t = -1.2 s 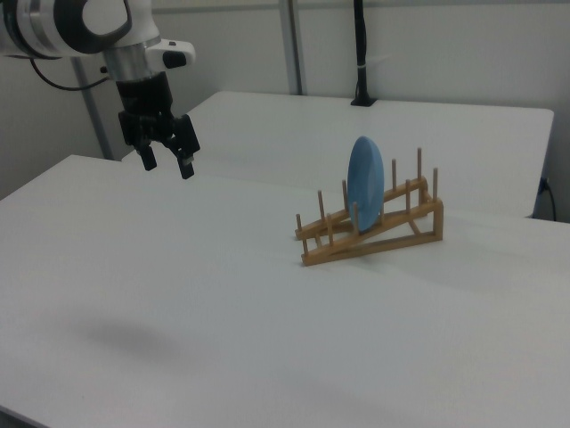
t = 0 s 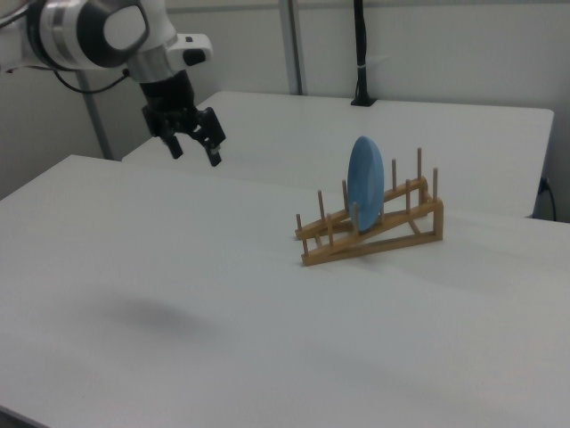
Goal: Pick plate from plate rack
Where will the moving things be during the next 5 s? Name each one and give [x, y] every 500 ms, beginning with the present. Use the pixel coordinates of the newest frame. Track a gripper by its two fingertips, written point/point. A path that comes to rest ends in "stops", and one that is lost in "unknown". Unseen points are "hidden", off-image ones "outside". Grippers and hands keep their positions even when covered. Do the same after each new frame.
blue plate: [365, 185] [365, 185] [365, 185] [365, 185] [365, 185] [366, 179] [367, 174] [363, 165] [348, 148] [302, 183] [240, 245]
gripper: [215, 164]/[179, 158] [298, 161]/[263, 157] [362, 162]/[333, 162] [389, 172]/[370, 172] [391, 170]/[376, 170] [390, 159]/[375, 159] [385, 158]/[378, 159] [383, 155]/[380, 155] [383, 133]/[381, 134] [338, 165]/[336, 165] [273, 229]/[271, 229]

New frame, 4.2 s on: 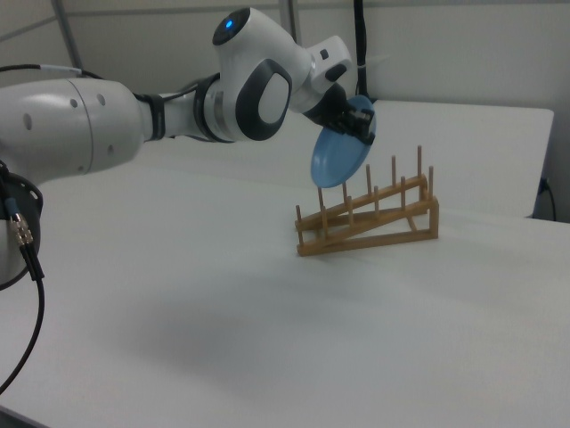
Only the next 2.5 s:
blue plate: [343, 142] [281, 204] [219, 266] [189, 298] [186, 304] [185, 308]
gripper: [374, 139]/[372, 139] [314, 186]/[312, 185] [258, 252]/[255, 252] [234, 283]/[230, 284] [235, 262]/[207, 264] [234, 198]/[194, 197]

